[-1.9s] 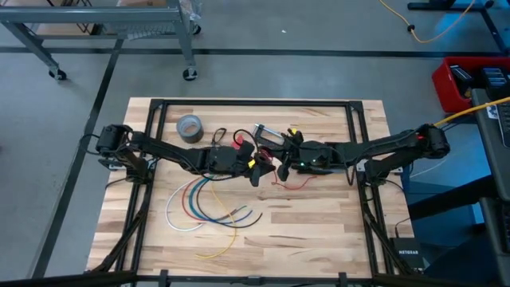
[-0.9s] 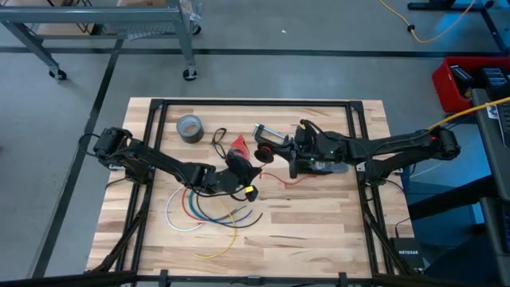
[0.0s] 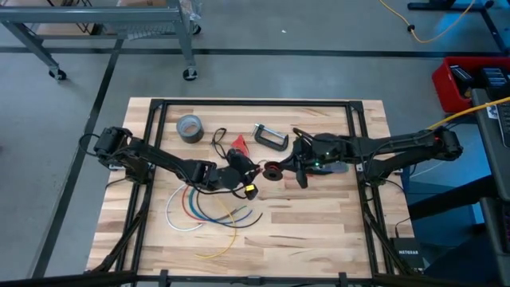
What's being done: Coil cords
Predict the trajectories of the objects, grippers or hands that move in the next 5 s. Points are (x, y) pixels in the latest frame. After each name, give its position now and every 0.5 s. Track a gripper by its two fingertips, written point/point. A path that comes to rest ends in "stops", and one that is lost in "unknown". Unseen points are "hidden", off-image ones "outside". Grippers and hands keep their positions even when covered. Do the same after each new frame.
black wire spool: (273, 171) (270, 170) (269, 165) (267, 161) (267, 157) (267, 153) (267, 154) (268, 156) (269, 160) (269, 165) (269, 161)
red wire: (275, 171) (274, 171) (278, 175) (281, 179) (282, 179) (281, 177) (281, 178) (281, 179) (282, 182) stops
robot's left gripper: (260, 165)/(262, 168) (260, 166)/(262, 168) (265, 168)/(266, 170) (266, 176)/(267, 178) (262, 188)/(264, 190) (279, 194)/(280, 195) (282, 187)/(283, 189) (284, 193)/(284, 195) (285, 200)/(285, 202) stops
robot's right gripper: (277, 167)/(277, 167) (275, 166)/(275, 166) (273, 163)/(273, 162) (272, 160)/(272, 160) (273, 146)/(273, 146) (273, 147)/(273, 147) (273, 149)/(273, 148) (273, 150)/(273, 150) (274, 152)/(274, 152) (274, 160)/(274, 160) (274, 154)/(274, 154)

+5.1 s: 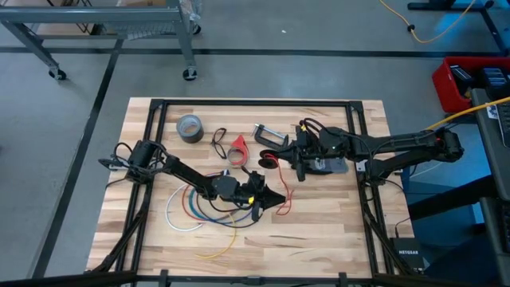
black wire spool: (269, 159) (269, 159) (269, 157) (270, 160) (277, 168) (279, 171) (274, 169) (274, 169) (280, 172) (286, 175) (286, 176)
robot's left gripper: (285, 199)/(285, 200) (285, 201)/(285, 203) (285, 201)/(284, 203) (285, 202)/(285, 202) (284, 197)/(284, 197) (288, 189)/(288, 189) (286, 192)/(286, 192) (275, 190)/(275, 190) (276, 186)/(276, 186) (270, 183)/(270, 183) (269, 169)/(269, 169)
robot's right gripper: (274, 154)/(274, 154) (274, 154)/(274, 154) (274, 151)/(274, 151) (274, 153)/(274, 152) (283, 163)/(283, 163) (276, 159)/(276, 159) (274, 162)/(274, 162) (277, 162)/(277, 162) (281, 163)/(281, 163) (289, 171)/(289, 170) (291, 171)/(291, 171)

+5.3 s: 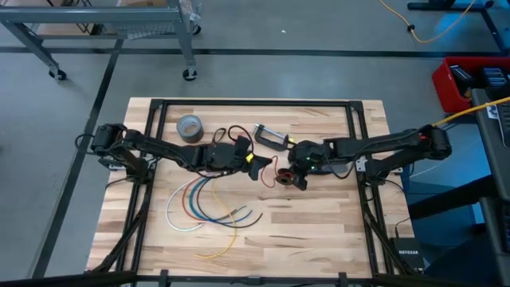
black wire spool: (285, 177) (277, 167) (268, 160) (260, 154) (263, 153) (267, 158) (273, 168) (277, 168) (279, 165) (274, 158) (266, 152)
red wire: (274, 174) (272, 168) (269, 166) (265, 165) (262, 171) (258, 176) (255, 176) (260, 171) (263, 166) (263, 162) (261, 161)
robot's left gripper: (271, 160)/(271, 160) (273, 167)/(273, 167) (273, 169)/(273, 169) (272, 175)/(272, 175) (265, 180)/(265, 180) (253, 174)/(253, 174) (247, 171)/(247, 171) (248, 165)/(248, 165) (257, 164)/(257, 164) (262, 160)/(262, 160) (265, 159)/(265, 159)
robot's right gripper: (288, 173)/(288, 173) (281, 165)/(281, 165) (269, 158)/(269, 158) (265, 148)/(265, 148) (265, 145)/(265, 145) (273, 152)/(273, 152) (279, 167)/(279, 166) (285, 170)/(285, 170) (285, 162)/(285, 162) (282, 152)/(282, 152) (269, 150)/(269, 150)

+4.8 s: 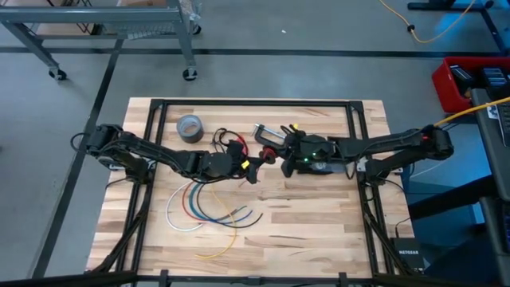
black wire spool: (269, 155) (263, 149) (258, 143) (256, 141) (255, 143) (255, 143) (255, 142) stops
red wire: (260, 162) (262, 159) (264, 155) (266, 157) (266, 161) (265, 161) (265, 160) (265, 159) (265, 155) stops
robot's left gripper: (265, 159)/(265, 159) (266, 161)/(266, 161) (265, 164)/(266, 165) (263, 168)/(265, 170) (259, 177)/(260, 178) (259, 181)/(260, 183) (263, 183)/(267, 188) (266, 183)/(270, 188) (268, 181)/(271, 186) (269, 177)/(272, 183) (275, 178)/(278, 184)
robot's right gripper: (275, 152)/(275, 152) (266, 143)/(266, 143) (264, 139)/(264, 139) (263, 139)/(263, 139) (263, 139)/(263, 139) (261, 141)/(261, 140) (261, 141)/(261, 141) (261, 138)/(261, 138) stops

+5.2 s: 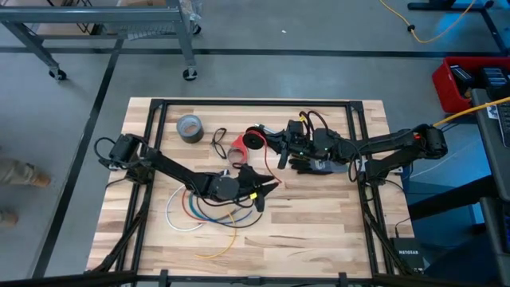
black wire spool: (254, 138) (254, 138) (254, 137) (254, 137) (255, 136) (255, 135) (256, 137) (260, 147) (265, 156) (264, 150) (262, 141)
red wire: (265, 152) (265, 151) (265, 151) (264, 150) (264, 148) (264, 147) (264, 148) (265, 157) (267, 163) (267, 158) (267, 153)
robot's left gripper: (275, 177)/(278, 183) (275, 172)/(279, 178) (277, 175)/(277, 175) (277, 175)/(277, 176) (276, 170)/(278, 174) (278, 169)/(279, 171) (278, 173)/(278, 173) (272, 178)/(272, 178) (259, 180)/(259, 180) (267, 174)/(267, 174) (272, 173)/(272, 173)
robot's right gripper: (260, 135)/(261, 135) (261, 135)/(261, 135) (261, 134)/(261, 134) (261, 134)/(261, 134) (261, 133)/(261, 133) (261, 132)/(261, 132) (261, 133)/(261, 132) (266, 141)/(266, 140) (272, 156)/(272, 156) (271, 145)/(271, 145) (269, 137)/(269, 137)

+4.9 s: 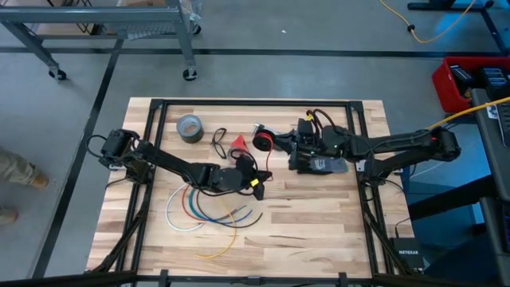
black wire spool: (263, 141) (256, 141) (254, 141) (255, 148) (264, 161) (275, 174) (279, 168) (279, 161) (274, 156) (263, 149) (259, 143)
red wire: (268, 153) (262, 152) (261, 153) (260, 158) (262, 166) (265, 174) (265, 173) (266, 170) (268, 167) (266, 163) (265, 160)
robot's left gripper: (271, 173)/(271, 173) (272, 173)/(272, 173) (272, 173)/(272, 173) (267, 177)/(267, 177) (256, 183)/(256, 183) (255, 176)/(255, 176) (261, 175)/(261, 175) (263, 165)/(263, 165) (270, 158)/(270, 158) (272, 160)/(272, 160) (272, 165)/(274, 167)
robot's right gripper: (271, 138)/(271, 137) (263, 138)/(263, 138) (261, 137)/(261, 137) (259, 142)/(259, 142) (271, 155)/(271, 155) (280, 170)/(280, 170) (285, 166)/(285, 166) (286, 158)/(286, 158) (280, 154)/(280, 154) (270, 146)/(270, 146) (267, 140)/(267, 140)

